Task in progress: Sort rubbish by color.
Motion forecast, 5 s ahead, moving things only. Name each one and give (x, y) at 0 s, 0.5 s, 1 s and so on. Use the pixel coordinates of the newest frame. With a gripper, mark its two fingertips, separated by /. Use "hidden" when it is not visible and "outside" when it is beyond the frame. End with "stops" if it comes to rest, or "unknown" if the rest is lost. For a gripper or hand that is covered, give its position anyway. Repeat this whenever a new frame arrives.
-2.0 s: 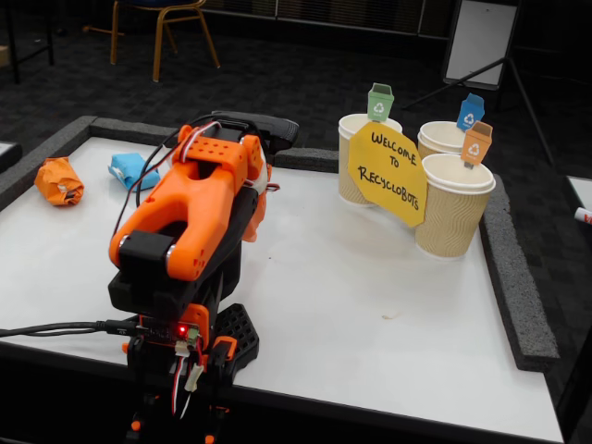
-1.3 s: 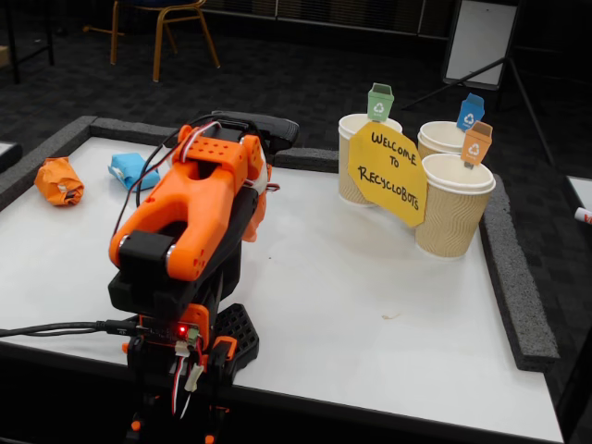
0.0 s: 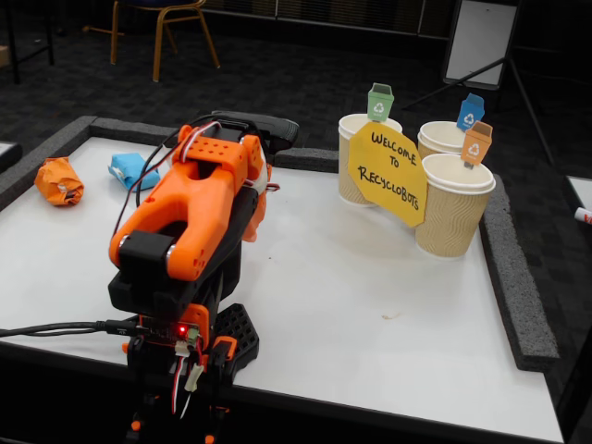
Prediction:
orange robot gripper: (253, 241)/(256, 231) (253, 241)/(256, 231) (253, 241)/(256, 231) (253, 241)/(256, 231) (253, 241)/(256, 231) (255, 216)/(259, 207) (266, 163)/(269, 154) (264, 130)/(266, 120) (241, 135)/(243, 125) (188, 127)/(188, 117) (179, 104)/(179, 93)

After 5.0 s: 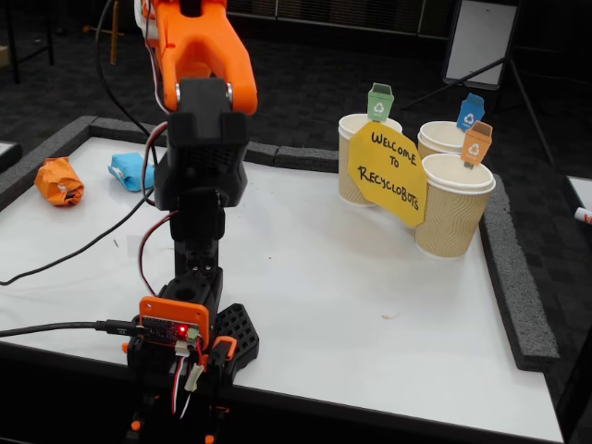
green crumpled paper: hidden hidden hidden hidden (209, 160) (209, 160) (209, 158) (209, 152) (212, 139) (228, 91) (255, 65)
orange robot gripper: (179, 104)/(179, 93) (179, 96)/(179, 81) (188, 104)/(188, 81) (205, 129)/(205, 98) (216, 154)/(212, 122) (220, 169)/(216, 136) (220, 172)/(216, 141) (221, 167)/(216, 141) (223, 154)/(218, 131) (233, 106)/(231, 82) (256, 81)/(255, 53)

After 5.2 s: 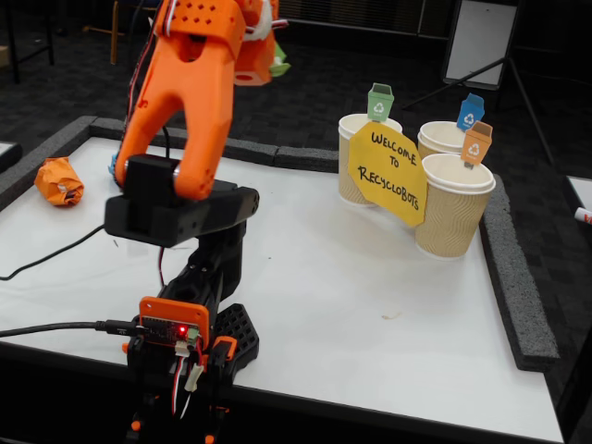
green crumpled paper: (268, 60) (313, 47) (322, 31) (320, 33) (350, 46) (377, 71) (373, 83) (371, 93) hidden hidden hidden
orange robot gripper: (268, 77)/(268, 47) (316, 68)/(319, 32) (330, 55)/(336, 21) (327, 59)/(334, 23) (356, 69)/(364, 35) (381, 92)/(392, 60) (381, 102)/(389, 72) (377, 109)/(385, 80) (374, 108)/(383, 77) (372, 107)/(381, 75) (339, 87)/(342, 68)

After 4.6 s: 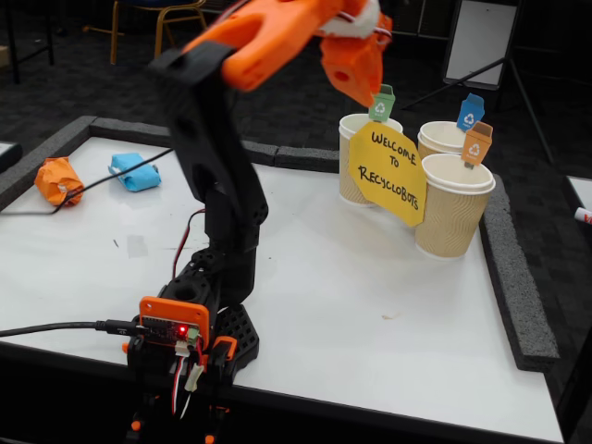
orange robot gripper: (371, 106)/(380, 75) (331, 82)/(332, 67) (314, 93)/(315, 78) (262, 103)/(264, 85) (193, 113)/(193, 93) (158, 123)/(152, 100) (153, 132)/(146, 107) (147, 152)/(140, 125) (149, 163)/(142, 134) (149, 166)/(141, 135) (146, 172)/(139, 143)

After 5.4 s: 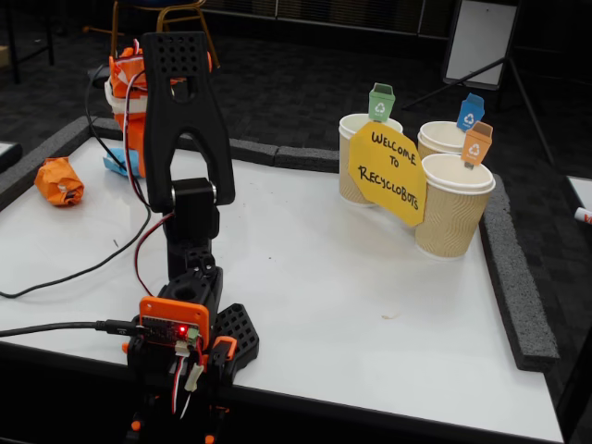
blue crumpled paper: (130, 164) (138, 164) (149, 121) (153, 98) (152, 87) (189, 81) (269, 80) (316, 66) (326, 61) (352, 71) (394, 86)
orange robot gripper: (144, 178)/(139, 151) (150, 173)/(142, 153) (160, 130)/(153, 109) (163, 108)/(157, 86) (162, 101)/(157, 77) (194, 99)/(191, 72) (267, 102)/(270, 73) (312, 93)/(318, 62) (321, 89)/(327, 57) (345, 97)/(352, 66) (386, 107)/(394, 78)

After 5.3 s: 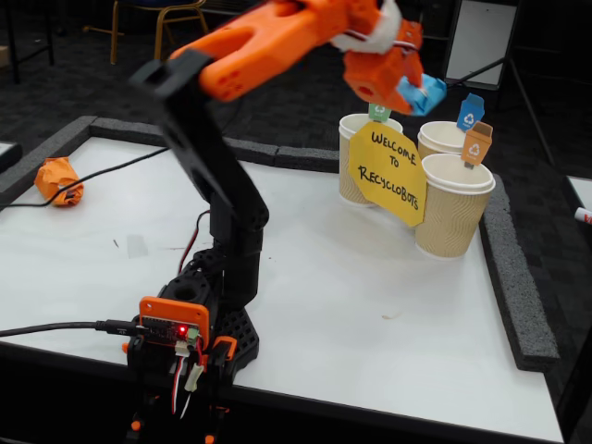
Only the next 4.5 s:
blue crumpled paper: (419, 94) (432, 96) (445, 97) (455, 99) (460, 101) (475, 96) (472, 96) (470, 96) (467, 89) (450, 113)
orange robot gripper: (410, 113)/(419, 85) (425, 113)/(434, 87) (440, 114)/(448, 89) (450, 115)/(458, 91) (452, 117)/(460, 93) (454, 119)/(470, 80) (451, 117)/(467, 77) (447, 115)/(465, 75) (442, 117)/(463, 70) (441, 117)/(454, 91)

